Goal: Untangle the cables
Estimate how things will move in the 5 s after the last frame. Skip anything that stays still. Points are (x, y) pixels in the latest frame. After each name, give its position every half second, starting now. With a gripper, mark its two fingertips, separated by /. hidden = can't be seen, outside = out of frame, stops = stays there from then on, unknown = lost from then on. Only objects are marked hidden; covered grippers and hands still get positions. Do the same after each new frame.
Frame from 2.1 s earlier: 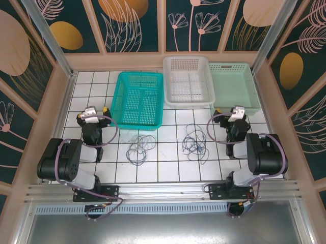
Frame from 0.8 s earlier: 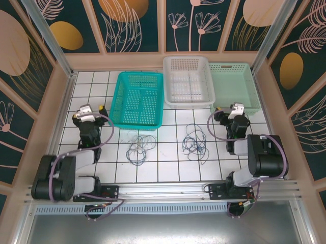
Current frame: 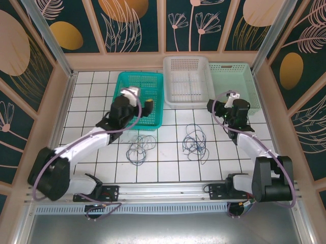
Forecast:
teal basket: (138, 101) (138, 101) (137, 98) (130, 94) (122, 94) (119, 94) stops
white basket: (188, 82) (188, 82) (189, 82) (191, 82) (191, 82) (191, 82) (186, 83) (175, 87) stops
robot's left gripper: (132, 96)/(149, 100) (153, 104)/(166, 110) (158, 109)/(165, 112) (151, 107)/(155, 108) (139, 105)/(142, 105) (137, 101)/(141, 101) (137, 103)/(144, 102) (135, 104)/(143, 103) (148, 109)/(158, 111) (182, 123)/(189, 130) (189, 126)/(194, 133)
robot's right gripper: (211, 100)/(223, 102) (212, 104)/(224, 107) (213, 104)/(225, 108) (213, 102)/(226, 106) (213, 98)/(225, 102) (213, 92)/(221, 94) (209, 95)/(213, 95) (200, 99)/(202, 99) (202, 99)/(213, 100) (212, 112)/(222, 116) (213, 112)/(223, 117)

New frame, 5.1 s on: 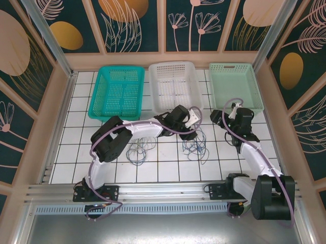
black cable: (196, 143) (195, 142) (193, 140) (191, 135) (191, 129) (191, 125) (190, 126) (191, 128) stops
blue cable: (194, 144) (194, 143) (191, 142) (188, 138) (189, 132) (191, 130) (190, 135) (190, 137) stops
robot's left gripper: (190, 127)/(195, 134) (192, 128)/(195, 132) (191, 127)/(191, 127) (192, 120)/(192, 120) (194, 113)/(194, 113) (195, 112)/(195, 112) (194, 107)/(194, 107) (195, 111)/(195, 111) (197, 115)/(197, 115) (198, 118)/(198, 118) (194, 113)/(194, 113)
robot's right gripper: (213, 112)/(223, 117) (213, 113)/(223, 118) (207, 116)/(217, 119) (197, 123)/(207, 125) (194, 126)/(204, 127) (197, 129)/(204, 130) (200, 125)/(210, 127) (200, 125)/(212, 125) (194, 121)/(205, 120) (192, 119)/(202, 116) (192, 120)/(203, 116)

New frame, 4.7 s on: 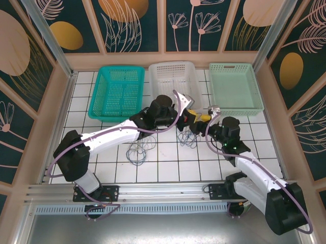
black cable: (191, 129) (191, 130) (190, 125) (190, 120) (186, 116) (184, 106) (184, 94) (185, 79) (183, 66) (166, 92) (158, 127)
blue cable: (188, 138) (190, 140) (189, 139) (189, 137) (191, 138) (192, 138) (193, 137) (193, 136) (193, 137) (195, 137) (196, 138)
robot's left gripper: (197, 115)/(197, 115) (195, 114)/(195, 114) (198, 117)/(198, 117) (193, 105)/(193, 105) (187, 96)/(187, 96) (179, 81)/(180, 82) (174, 59)/(175, 60) (174, 39)/(175, 40) (167, 8)/(169, 9) outside outside
robot's right gripper: (190, 120)/(200, 116) (192, 120)/(203, 116) (190, 118)/(199, 116) (194, 124)/(201, 122) (197, 128)/(203, 127) (198, 131)/(204, 131) (199, 131)/(206, 132) stops

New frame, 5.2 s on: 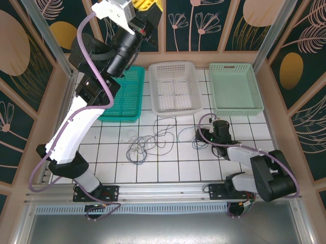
black cable: (159, 137) (159, 137) (159, 137) (159, 137) (159, 137) (160, 132) (167, 95) (171, 69) (173, 58) (169, 56) (174, 60)
robot's left gripper: outside (151, 54)/(165, 60) (134, 82)/(153, 84) (127, 93)/(146, 94) (125, 95)/(144, 95) (121, 97)/(140, 97) (121, 99)/(140, 98) (123, 98)/(141, 98) (145, 100)/(159, 104) (164, 82)/(175, 87) (180, 86)/(184, 89)
robot's right gripper: (199, 131)/(207, 133) (199, 121)/(210, 123) (174, 130)/(183, 128) (169, 139)/(177, 137) (173, 138)/(175, 137) (172, 122)/(173, 122) (178, 67)/(179, 67) (185, 18)/(186, 18) (185, 9)/(185, 9) (182, 10)/(183, 10) (190, 6)/(190, 6)

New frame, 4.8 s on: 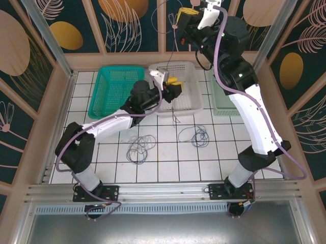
black cable: (169, 61) (182, 58) (188, 59) (187, 57) (188, 60) (189, 61) (188, 68) (187, 70) (186, 73) (183, 79) (180, 86)
robot's left gripper: (176, 79)/(182, 83) (185, 99)/(187, 101) (185, 108)/(187, 110) (177, 92)/(185, 98) (175, 87)/(184, 95) (179, 87)/(187, 96) (179, 92)/(180, 93) (175, 101)/(176, 101) (172, 95)/(174, 94) (168, 88)/(176, 86) (164, 91)/(176, 88)
robot's right gripper: (181, 11)/(181, 11) outside outside outside outside outside outside outside outside (206, 26)/(206, 26) (191, 45)/(192, 45)

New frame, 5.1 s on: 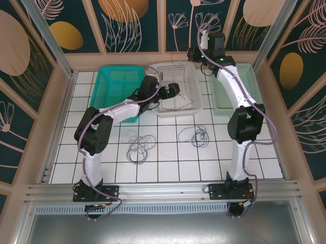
black cable: (179, 87) (176, 94) (172, 100) (172, 100) (172, 100) (172, 100) (172, 100) (173, 98) (173, 96) (172, 98) (172, 100)
robot's left gripper: (164, 91)/(177, 87) (162, 95)/(176, 93) (160, 97)/(174, 95) (161, 93)/(174, 91) (161, 93)/(174, 91) (162, 92)/(174, 91) (162, 92)/(174, 91) (162, 93)/(175, 91) (159, 98)/(173, 98) (150, 94)/(165, 94) (148, 96)/(163, 96)
robot's right gripper: (189, 52)/(189, 52) (178, 64)/(185, 65) (179, 72)/(190, 73) (188, 93)/(195, 91) (178, 109)/(187, 103) (176, 107)/(184, 101) (178, 100)/(178, 100) (178, 97)/(178, 97) (181, 91)/(181, 91) (182, 92)/(184, 91) (184, 89)/(193, 87)

